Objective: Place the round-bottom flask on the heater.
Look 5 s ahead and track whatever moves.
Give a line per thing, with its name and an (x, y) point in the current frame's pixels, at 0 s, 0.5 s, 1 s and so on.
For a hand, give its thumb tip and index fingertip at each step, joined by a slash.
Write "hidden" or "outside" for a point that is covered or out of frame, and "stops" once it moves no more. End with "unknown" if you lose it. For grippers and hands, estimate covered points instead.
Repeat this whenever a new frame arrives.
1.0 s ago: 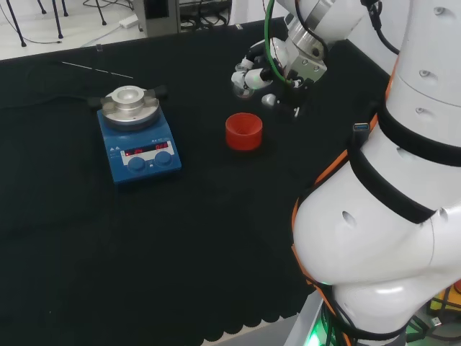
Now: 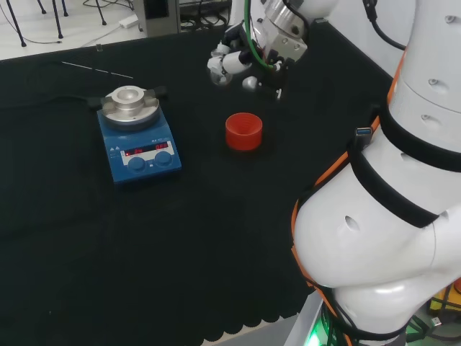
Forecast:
clear round-bottom flask: (220, 73) (195, 63) (173, 61) (158, 62) (141, 66) (135, 70) (129, 74) (126, 78) (123, 82) (121, 85) (121, 87)
five-fingered robot hand: (212, 65)/(217, 54) (187, 55)/(191, 44) (165, 52)/(168, 40) (151, 54)/(153, 43) (133, 58)/(135, 46) (127, 61)/(129, 50) (122, 65)/(123, 53) (119, 68)/(120, 57) (116, 73)/(117, 62) (113, 77)/(114, 67) (113, 81)/(114, 70)

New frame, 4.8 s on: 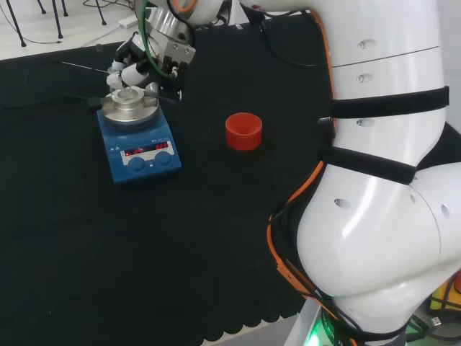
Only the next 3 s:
five-fingered robot hand: (112, 80)/(113, 69) (115, 82)/(116, 70) (117, 83)/(118, 71) (119, 83)/(120, 72) (120, 83)/(121, 70) (120, 81)/(121, 62) (120, 79)/(122, 54)

